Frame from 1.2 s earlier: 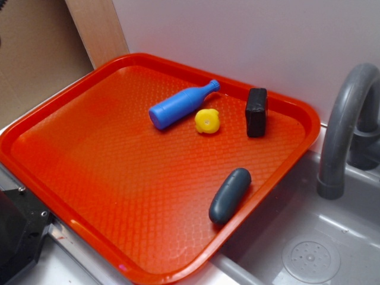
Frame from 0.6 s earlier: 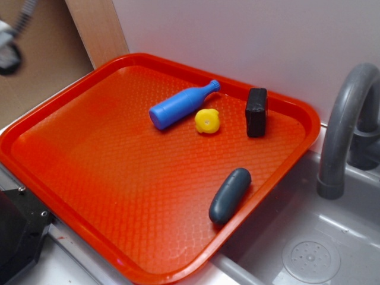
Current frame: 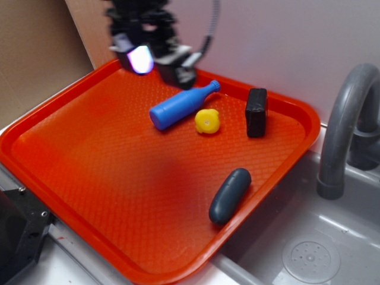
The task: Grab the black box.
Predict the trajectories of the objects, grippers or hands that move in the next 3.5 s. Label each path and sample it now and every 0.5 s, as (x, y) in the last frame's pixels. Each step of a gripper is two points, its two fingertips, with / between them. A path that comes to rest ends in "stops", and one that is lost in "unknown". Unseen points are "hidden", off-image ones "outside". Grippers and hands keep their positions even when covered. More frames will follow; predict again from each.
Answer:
black box: (256, 112) (256, 112) (256, 112) (256, 112) (255, 114) (230, 82) (131, 73) (39, 75)
robot's right gripper: (137, 73)/(170, 82) (202, 79)/(242, 90) (223, 88)/(271, 86) (232, 109)/(279, 108) (247, 116)/(285, 117) (231, 91)/(260, 93) (146, 58)/(167, 60) (53, 74)/(69, 82)

